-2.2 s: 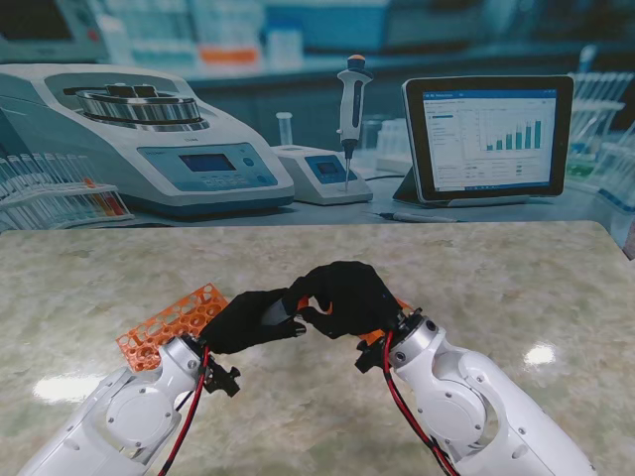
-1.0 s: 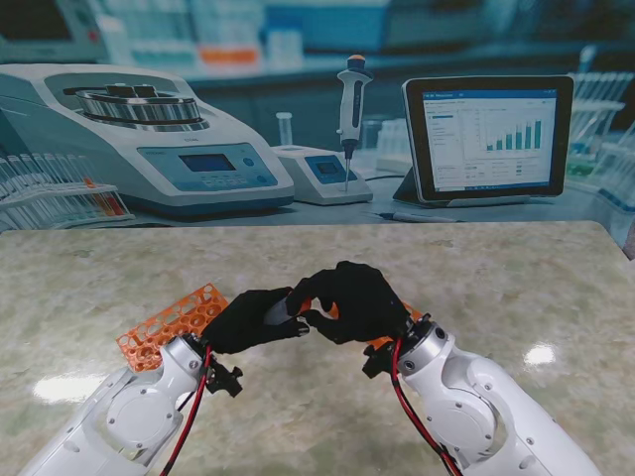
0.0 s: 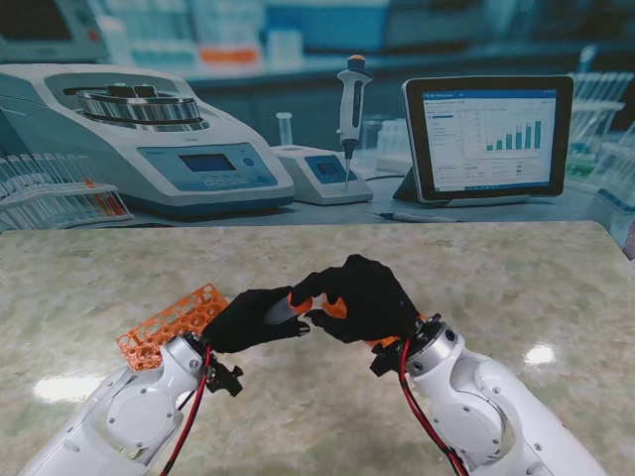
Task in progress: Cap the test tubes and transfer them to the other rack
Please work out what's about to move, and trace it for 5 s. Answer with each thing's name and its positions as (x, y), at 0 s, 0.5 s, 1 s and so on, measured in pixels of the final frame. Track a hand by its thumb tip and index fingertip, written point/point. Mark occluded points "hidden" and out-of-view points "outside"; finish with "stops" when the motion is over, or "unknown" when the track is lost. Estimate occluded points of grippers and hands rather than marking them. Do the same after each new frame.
right black-gloved robot hand: (307, 315)/(295, 301) (307, 318)/(298, 293) (308, 320)/(301, 284) (304, 319)/(300, 284) (301, 318)/(299, 285) (298, 319)/(296, 287) (294, 320)/(296, 289) (291, 322)/(296, 291) (287, 323)/(300, 297) (285, 323)/(307, 303) (292, 325)/(310, 303)

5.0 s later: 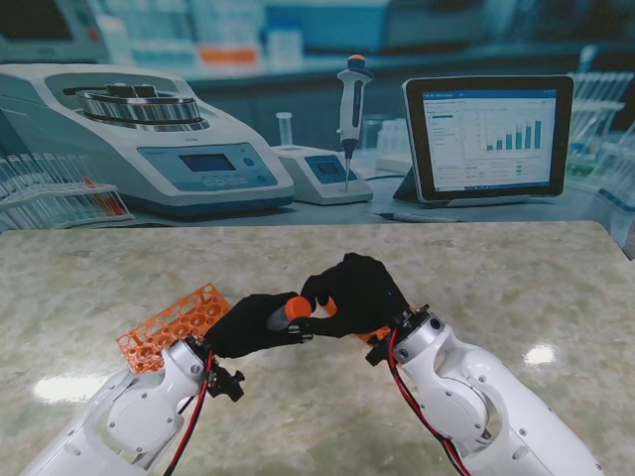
right black-gloved robot hand: (292, 325)/(310, 303) (302, 324)/(312, 299) (308, 322)/(314, 285) (304, 332)/(303, 290) (298, 330)/(298, 290) (294, 329)/(297, 291) (290, 329)/(297, 292) (284, 325)/(299, 292) (282, 306)/(302, 292) (293, 299)/(304, 271) (298, 327)/(306, 286)

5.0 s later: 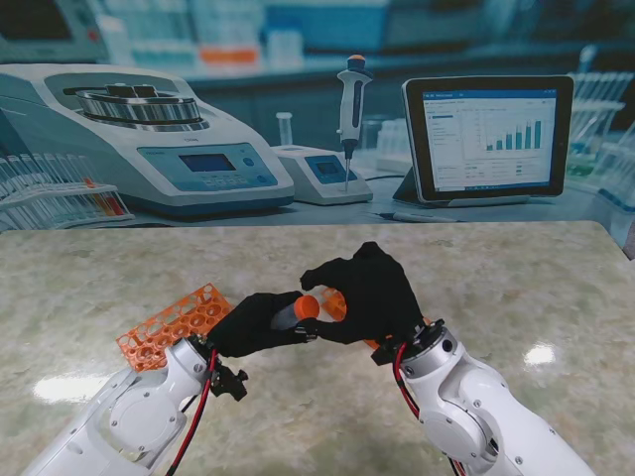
right black-gloved robot hand: (298, 327)/(306, 286) (297, 327)/(308, 290) (295, 325)/(309, 290) (289, 326)/(310, 295) (283, 322)/(314, 301) (284, 316)/(318, 298) (296, 307)/(319, 287) (300, 315)/(316, 285) (295, 322)/(313, 291) (291, 322)/(313, 296) (286, 321)/(316, 301)

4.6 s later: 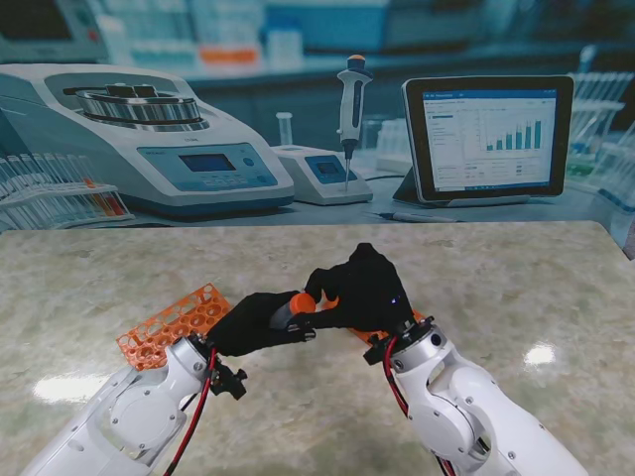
clear test tube with orange cap: (289, 313) (288, 312) (288, 312) (288, 311) (288, 312) (291, 315) (292, 316) (293, 316) (293, 318) (293, 322) (292, 327)
left black-gloved robot hand: (314, 334)/(300, 295) (313, 334)/(299, 294) (314, 333)/(299, 294) (314, 333)/(298, 293) (313, 334)/(298, 293) (316, 337)/(302, 297) (316, 336)/(302, 297) (316, 336)/(303, 297) (315, 337)/(303, 299) (311, 342)/(300, 305) (308, 347)/(298, 311)
right black-gloved robot hand: (290, 322)/(314, 297) (286, 321)/(316, 301) (282, 320)/(317, 301) (280, 318)/(317, 300) (278, 311)/(316, 296) (280, 296)/(316, 292) (288, 313)/(307, 293) (296, 332)/(299, 295) (300, 342)/(292, 299) (297, 339)/(289, 310) (295, 336)/(285, 321)

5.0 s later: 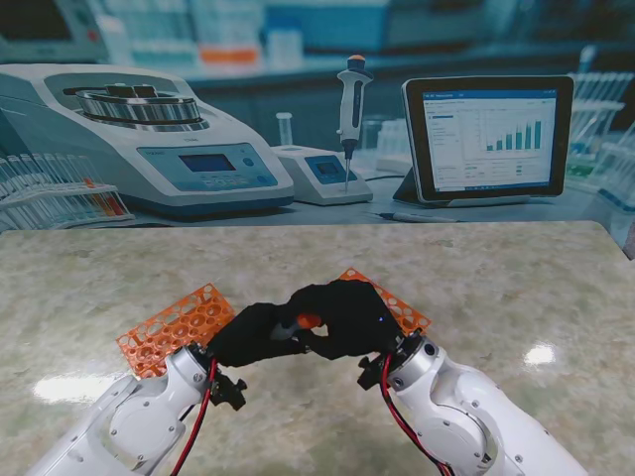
clear test tube with orange cap: (292, 327) (290, 330) (290, 331) (293, 330) (296, 329) (300, 329) (304, 330) (311, 331) (315, 333) (321, 338) (330, 341)
left black-gloved robot hand: (308, 347)/(298, 311) (306, 350)/(295, 314) (306, 352)/(295, 314) (309, 353)/(297, 313) (313, 352)/(300, 310) (316, 352)/(304, 308) (319, 352)/(309, 309) (322, 353)/(316, 309) (318, 351)/(321, 310) (314, 347)/(325, 312) (312, 344)/(326, 316)
right black-gloved robot hand: (295, 336)/(285, 321) (291, 338)/(283, 329) (290, 339)/(283, 330) (292, 338)/(287, 331) (295, 337)/(290, 330) (299, 337)/(293, 331) (303, 337)/(297, 331) (308, 338)/(301, 332) (312, 341)/(304, 337) (318, 347)/(310, 343) (327, 351)/(318, 348)

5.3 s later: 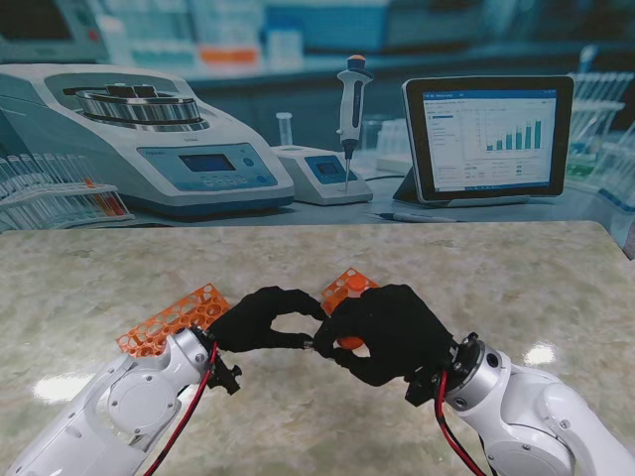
clear test tube with orange cap: (336, 343) (353, 340) (373, 328) (387, 318) (388, 315) (390, 312) (390, 309) (388, 306) stops
left black-gloved robot hand: (311, 343)/(326, 318) (305, 340)/(319, 314) stops
right black-gloved robot hand: (333, 353)/(323, 350) (348, 347)/(339, 342) (368, 329)/(360, 324) (383, 316)/(375, 310) (384, 313)/(378, 307) (385, 309)/(379, 303) (385, 305)/(379, 299) (381, 302)/(374, 297) stops

